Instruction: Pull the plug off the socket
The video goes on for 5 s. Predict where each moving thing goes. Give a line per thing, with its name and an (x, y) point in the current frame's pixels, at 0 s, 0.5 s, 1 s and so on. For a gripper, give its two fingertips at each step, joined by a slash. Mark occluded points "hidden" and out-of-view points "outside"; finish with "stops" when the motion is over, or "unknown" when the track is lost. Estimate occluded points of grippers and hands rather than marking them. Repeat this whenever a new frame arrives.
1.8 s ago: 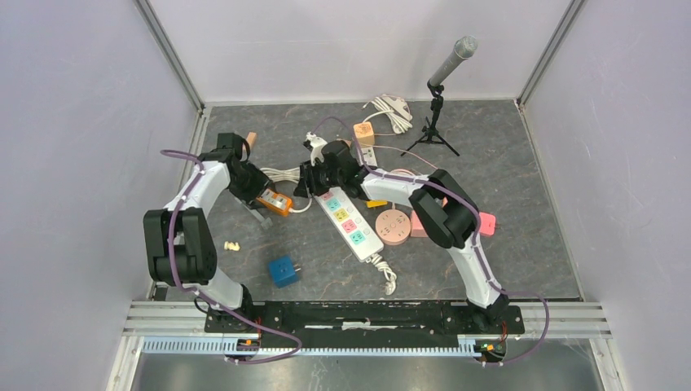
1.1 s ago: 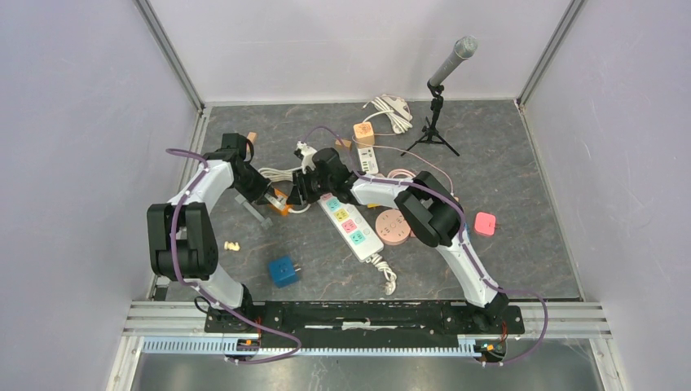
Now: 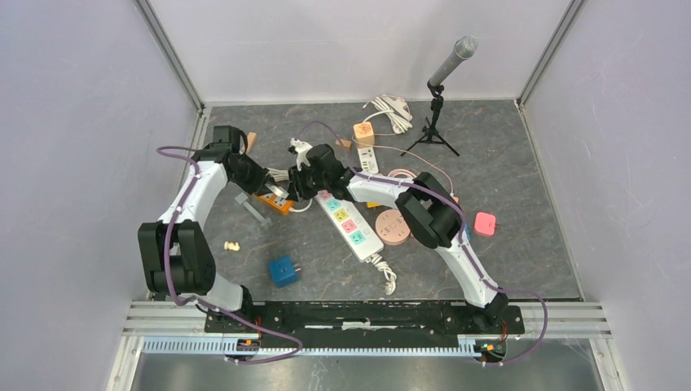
white plug adapter: (276, 191) (288, 208) (306, 231) (310, 240) stops
robot's left gripper: (275, 190)/(278, 185) (288, 208)/(292, 204) (305, 231)/(310, 230) (304, 231)/(323, 226) (306, 209)/(329, 202) (302, 204)/(325, 197) (302, 199)/(325, 191) (309, 192)/(331, 185) (354, 170)/(364, 163) (369, 167)/(372, 165) (371, 168)/(372, 167)
robot's right gripper: (287, 197)/(292, 194) (313, 161)/(319, 158) (351, 165)/(360, 162) (362, 163)/(372, 161) (360, 148)/(384, 143) (352, 131)/(378, 126) (356, 132)/(376, 129) (359, 130)/(376, 128) (365, 133)/(381, 131) stops

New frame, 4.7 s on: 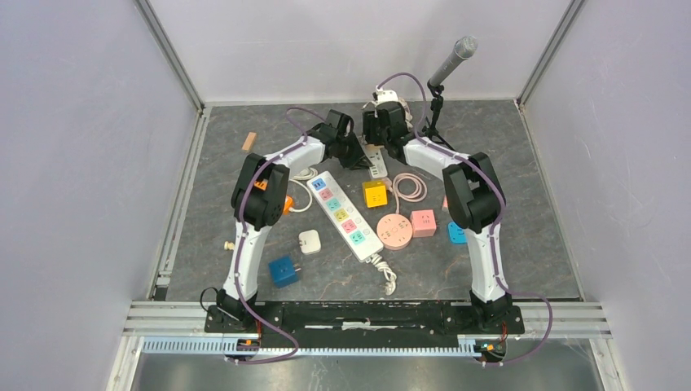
robot's right gripper: (365, 133)/(382, 131) (363, 140)/(379, 136) (364, 140)/(379, 136) (364, 140)/(379, 136) (365, 140)/(380, 137) (365, 139)/(380, 137) (366, 139)/(381, 136) (364, 137)/(380, 134) (364, 137)/(379, 134) (359, 125)/(374, 122) (369, 116)/(386, 113)

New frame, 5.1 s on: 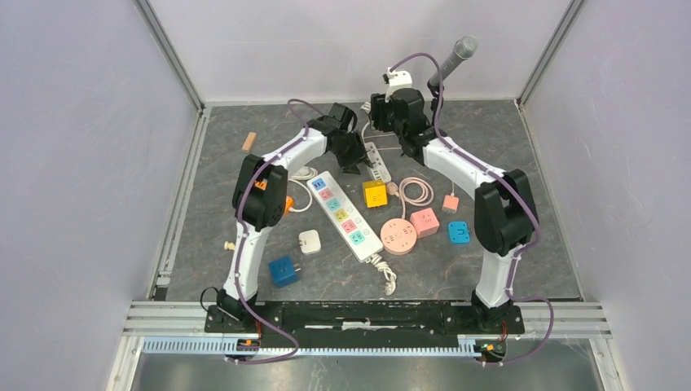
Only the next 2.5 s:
beige cube adapter: hidden (370, 139) (357, 166) (357, 165) (349, 157) (349, 157)
robot's left gripper: (361, 172)/(373, 166) (314, 146)/(341, 136) (269, 163)/(300, 153) (255, 181)/(287, 171) (238, 179)/(271, 169) (181, 174)/(218, 163)
robot's right gripper: (371, 114)/(389, 111) (360, 138)/(376, 133) (351, 170)/(366, 166) (349, 159)/(374, 152) (423, 156)/(458, 155) (572, 155)/(619, 175)

